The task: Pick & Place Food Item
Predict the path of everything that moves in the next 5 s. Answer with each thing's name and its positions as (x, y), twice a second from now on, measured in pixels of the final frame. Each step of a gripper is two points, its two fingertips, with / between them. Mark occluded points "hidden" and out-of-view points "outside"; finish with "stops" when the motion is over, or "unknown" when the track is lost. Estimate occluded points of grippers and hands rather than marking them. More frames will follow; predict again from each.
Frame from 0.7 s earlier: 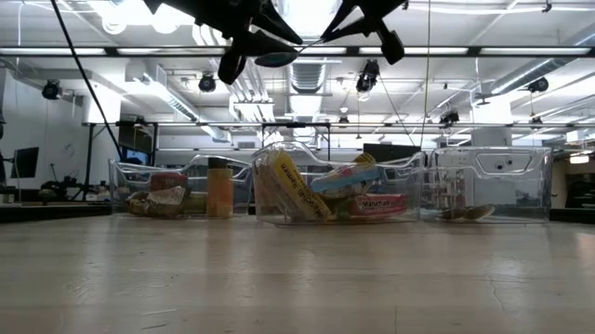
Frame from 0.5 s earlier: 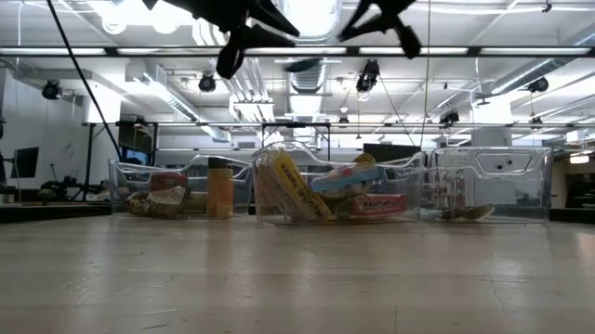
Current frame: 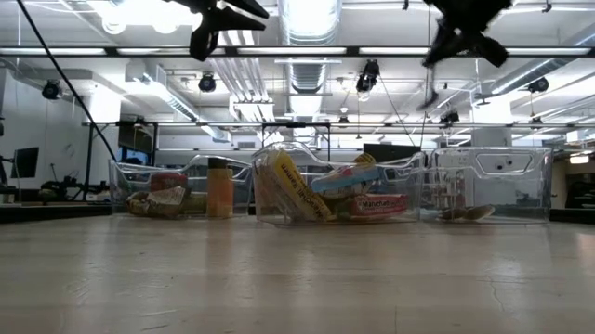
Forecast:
iridescent metal spoon: (430, 89) (450, 140) (470, 190) (474, 198) (476, 205) (479, 210) stops
robot's left gripper: (266, 27)/(269, 16) (258, 25)/(261, 14) (233, 29)/(236, 19) (233, 30)/(236, 20) (233, 31)/(236, 20) (233, 31)/(236, 21) (223, 17)/(226, 7) (196, 42)/(197, 31) (180, 79)/(179, 70) (184, 81)/(182, 73) (180, 110)/(179, 103)
robot's right gripper: (421, 66)/(421, 66) (441, 121)/(441, 121) (432, 168)/(432, 168) (427, 195)/(427, 195) (427, 189)/(428, 190) (422, 188)/(438, 191) (408, 119)/(420, 129) (420, 25)/(423, 47) (439, 17)/(441, 40) (459, 9)/(451, 41) (479, 38)/(465, 67)

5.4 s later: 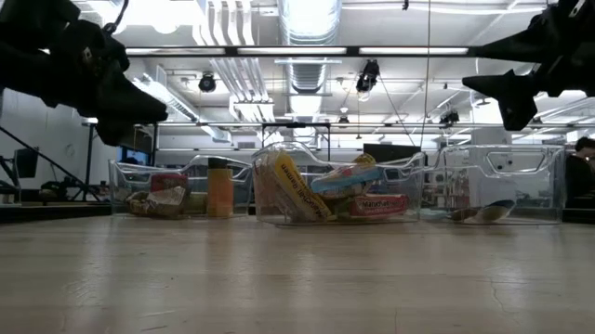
robot's left gripper: (169, 116)/(167, 109) (158, 129)/(156, 123) stops

